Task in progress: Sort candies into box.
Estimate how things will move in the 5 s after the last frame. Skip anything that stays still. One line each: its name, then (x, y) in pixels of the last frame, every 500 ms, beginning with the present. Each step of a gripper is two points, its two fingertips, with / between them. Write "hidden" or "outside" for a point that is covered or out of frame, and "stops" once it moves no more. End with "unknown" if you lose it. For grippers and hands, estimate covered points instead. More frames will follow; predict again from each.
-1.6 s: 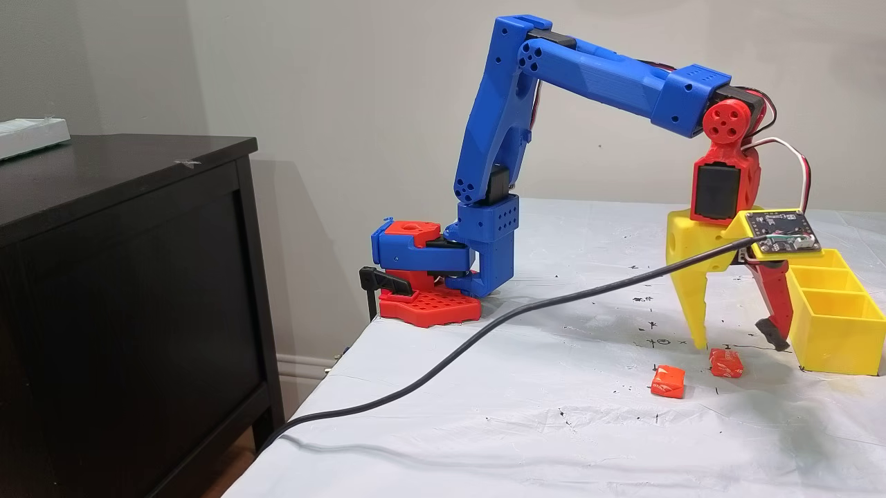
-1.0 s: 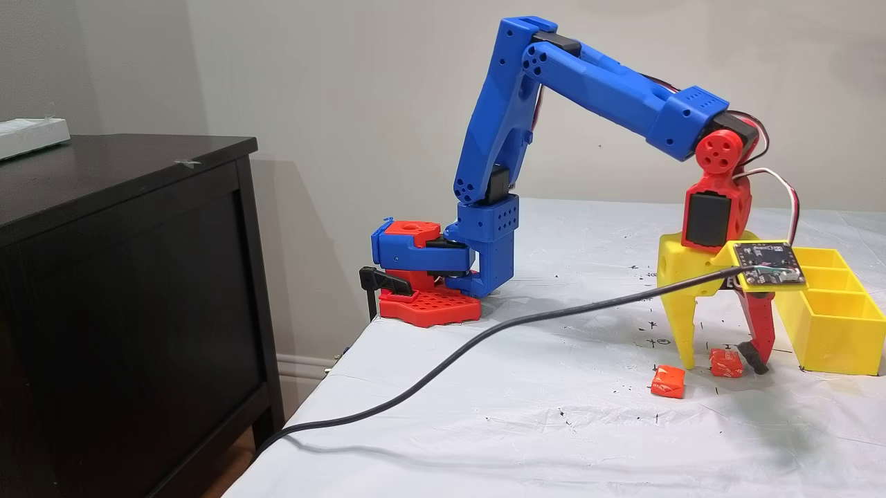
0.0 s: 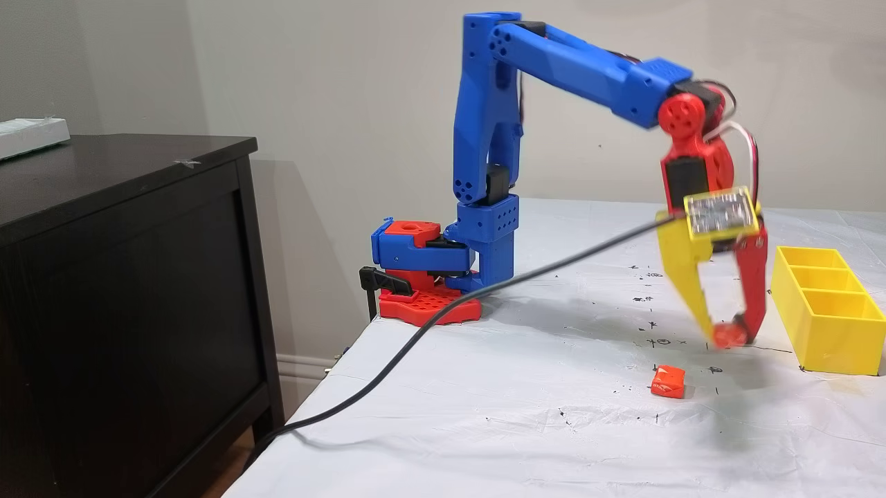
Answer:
orange wrapped candy: (730, 335) (775, 264) (806, 236) (814, 259) (821, 261) hidden hidden hidden hidden hidden hidden
yellow and red gripper: (714, 344)/(748, 342) (762, 273)/(793, 266) (794, 245)/(822, 236) (803, 269)/(831, 261) (805, 271)/(845, 263) (795, 270)/(840, 261) (770, 265)/(787, 261) (709, 264)/(721, 261) (668, 311)/(680, 309) (650, 342)/(696, 343) (650, 360)/(723, 363)

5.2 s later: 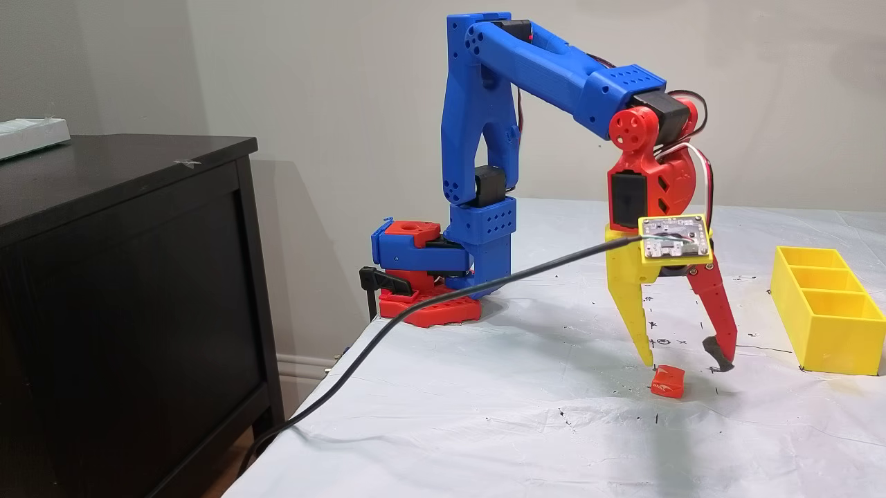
orange wrapped candy: (667, 382) (667, 382) (673, 382) (679, 379) (688, 362) (761, 264) (815, 239) (837, 258) (842, 270) (830, 284) hidden
yellow and red gripper: (651, 367)/(727, 369) (649, 371)/(728, 375) (656, 379)/(721, 383) (664, 382)/(714, 386) (673, 365)/(707, 365) (748, 271)/(779, 264) (803, 246)/(835, 235) (825, 264)/(857, 255) (828, 275)/(860, 268) (816, 289)/(849, 282) (812, 296)/(873, 266)

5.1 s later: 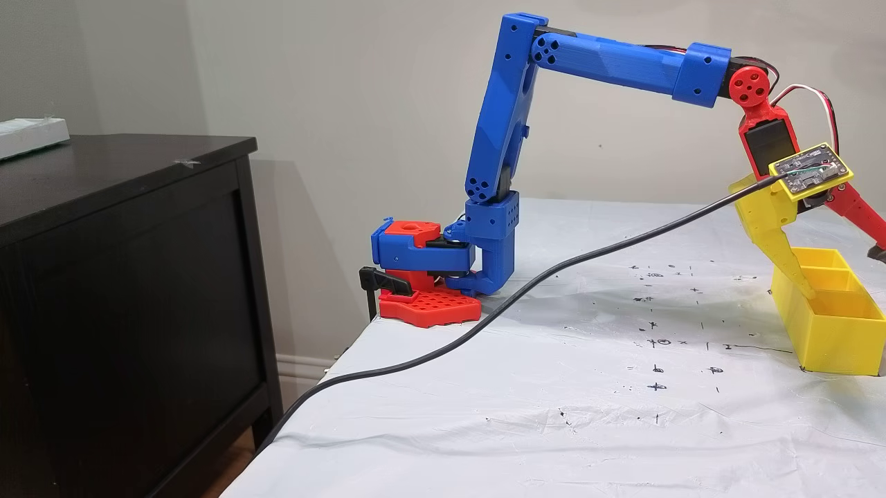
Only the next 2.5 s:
yellow and red gripper: (811, 297)/(882, 260) (799, 268)/(830, 251) (749, 242)/(757, 237) (660, 272)/(667, 267) (638, 283)/(645, 279) (641, 283)/(647, 279)

